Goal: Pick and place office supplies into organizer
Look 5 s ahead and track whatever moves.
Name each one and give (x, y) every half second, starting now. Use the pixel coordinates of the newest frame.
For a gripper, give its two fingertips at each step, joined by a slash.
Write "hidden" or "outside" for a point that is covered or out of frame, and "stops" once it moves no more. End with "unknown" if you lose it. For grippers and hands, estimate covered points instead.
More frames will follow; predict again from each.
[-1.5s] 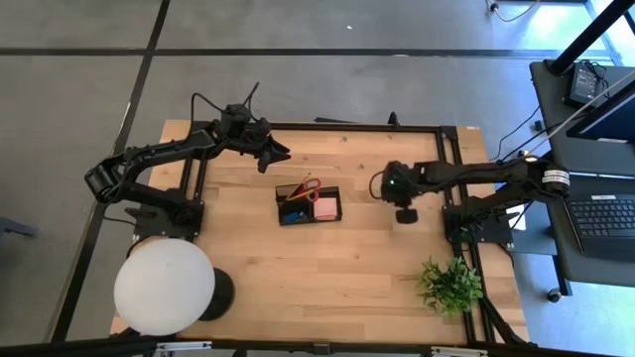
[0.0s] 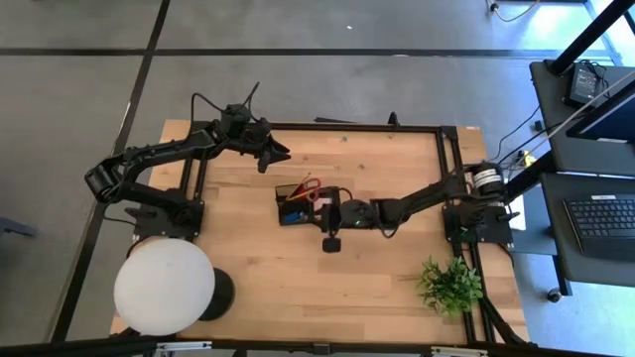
robot's right gripper: (306, 220)/(306, 215) (297, 218)/(298, 214) (297, 217)/(298, 211) (301, 214)/(303, 205) (347, 168)/(350, 161) (367, 155)/(368, 146) (366, 165)/(363, 152) (365, 170)/(360, 158) (365, 174)/(360, 162) stops

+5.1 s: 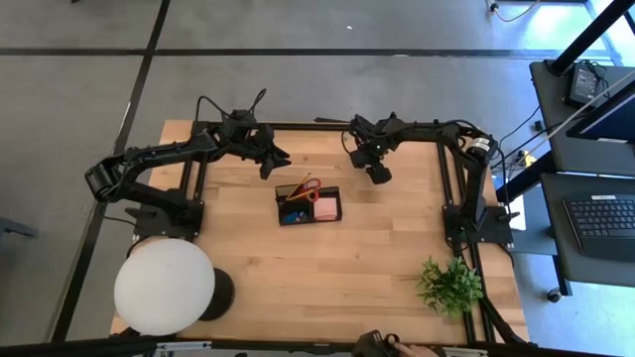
robot's right gripper: (367, 175)/(362, 165) (363, 174)/(360, 165) (364, 175)/(361, 167) (364, 175)/(360, 166) (364, 174)/(361, 169) (363, 173)/(362, 169) (363, 172)/(362, 169) (347, 157)/(347, 153) (307, 172)/(307, 167) (291, 205)/(292, 200) (299, 214)/(300, 210)

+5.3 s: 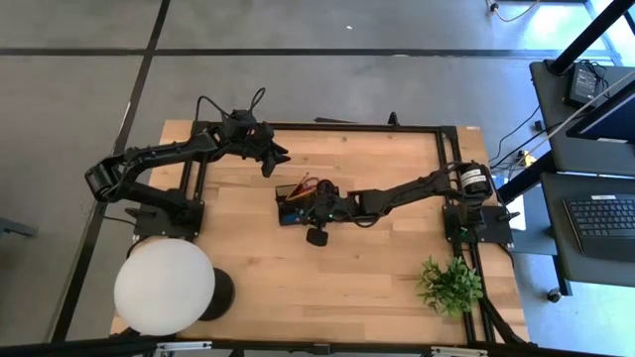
robot's right gripper: (301, 214)/(302, 210) (302, 215)/(303, 211) (302, 216)/(303, 209) (311, 208)/(312, 200) (342, 156)/(344, 147) (343, 152)/(350, 145) (336, 165)/(343, 158) (330, 166)/(339, 157) (329, 167)/(338, 159) (329, 167)/(337, 159) (331, 172)/(338, 164)

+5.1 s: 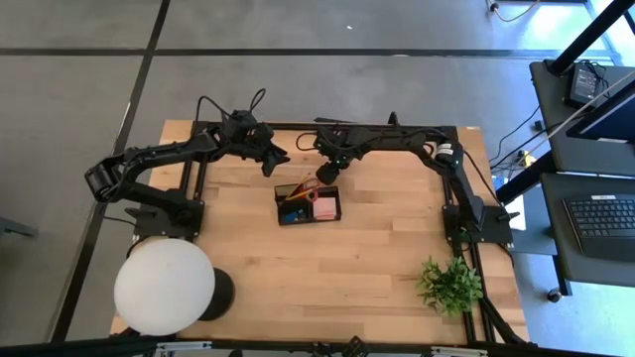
black desk organizer: (308, 205) (308, 205) (308, 205) (308, 205) (308, 205) (308, 205) (308, 205) (315, 205) (321, 204) stops
robot's right gripper: (331, 172)/(338, 165) (332, 171)/(337, 166) (333, 169)/(336, 167) (333, 169)/(336, 166) (316, 156)/(319, 153) (293, 183)/(294, 178) (282, 215)/(282, 210) (294, 215)/(294, 211) (293, 215)/(294, 210) (293, 217)/(294, 208) (289, 192)/(291, 182)

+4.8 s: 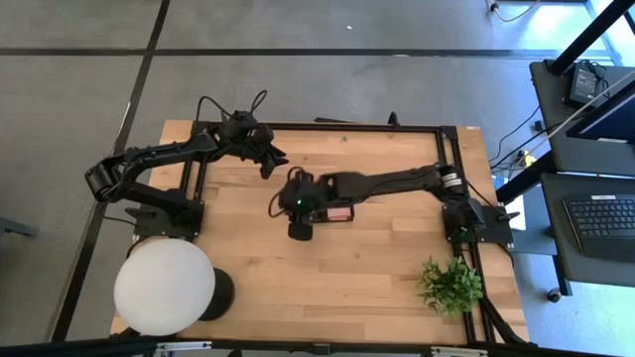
robot's left gripper: (286, 156)/(288, 162) (290, 156)/(292, 162) (277, 135)/(284, 138) (275, 139)/(284, 142) (269, 145)/(279, 147) (268, 147)/(278, 149) stops
robot's right gripper: (285, 213)/(286, 204) (318, 158)/(321, 148) (345, 154)/(349, 147) (346, 160)/(349, 153) (347, 162)/(349, 153) (347, 158)/(349, 150) stops

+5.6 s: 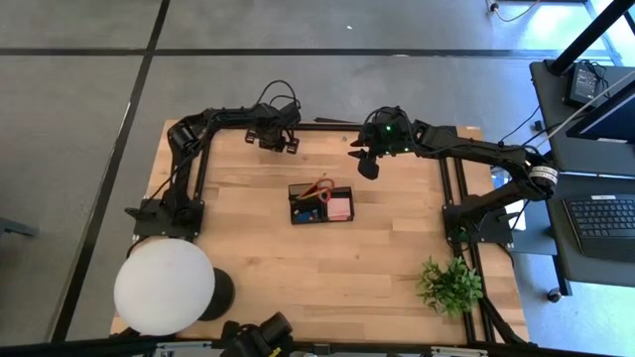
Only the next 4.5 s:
robot's left gripper: (272, 148)/(275, 149) (275, 147)/(278, 148) (285, 147)/(287, 149) (304, 198)/(306, 203) (304, 210)/(305, 214) (302, 207)/(304, 210) (298, 208)/(301, 214) (296, 198)/(298, 204) (281, 142)/(288, 149) (287, 125)/(295, 131)

